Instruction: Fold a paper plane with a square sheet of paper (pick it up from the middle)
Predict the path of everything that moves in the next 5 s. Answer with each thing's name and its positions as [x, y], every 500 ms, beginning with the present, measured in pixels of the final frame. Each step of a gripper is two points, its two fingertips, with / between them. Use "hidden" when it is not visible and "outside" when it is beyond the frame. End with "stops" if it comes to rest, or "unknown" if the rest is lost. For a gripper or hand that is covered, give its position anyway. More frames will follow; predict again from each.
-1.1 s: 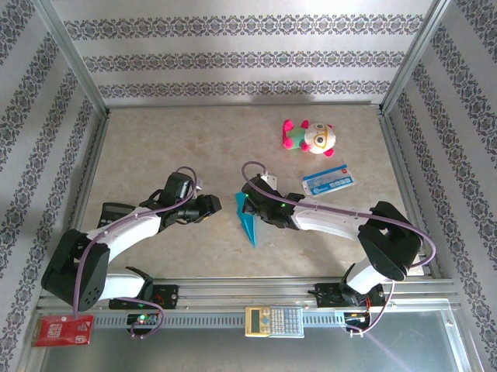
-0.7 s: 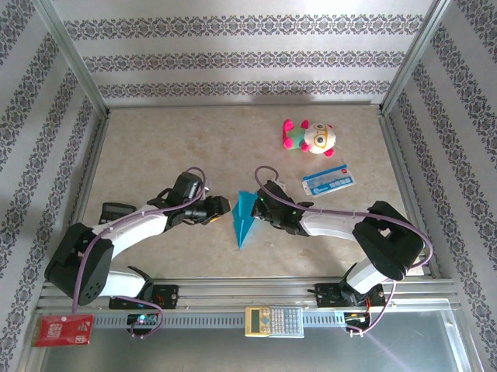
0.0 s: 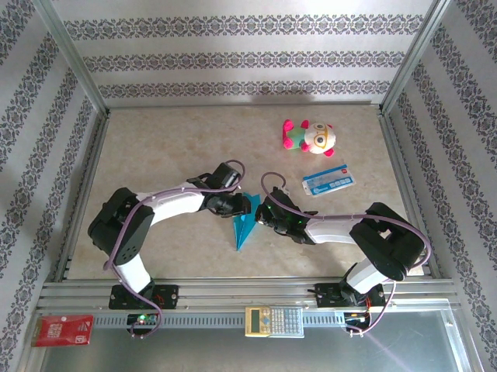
blue paper plane: [245, 218] [246, 214] [250, 200] [252, 195] [252, 195] [244, 196] stops
robot's left gripper: [242, 213]/[249, 212] [246, 214]/[249, 214] [248, 195]/[249, 195] [249, 192]/[255, 192] [245, 192]/[255, 192] [240, 193]/[254, 192] [238, 189]/[253, 188] [235, 181]/[251, 181] [157, 167]/[185, 161] [134, 187]/[161, 184] [145, 177]/[171, 176]
robot's right gripper: [259, 211]/[259, 211] [260, 210]/[260, 210] [276, 197]/[279, 199] [287, 204]/[290, 207] [287, 205]/[290, 207] [287, 205]/[290, 207] [286, 204]/[290, 206] [284, 195]/[289, 197] [317, 174]/[346, 179] [338, 178]/[366, 183] [329, 176]/[356, 179]

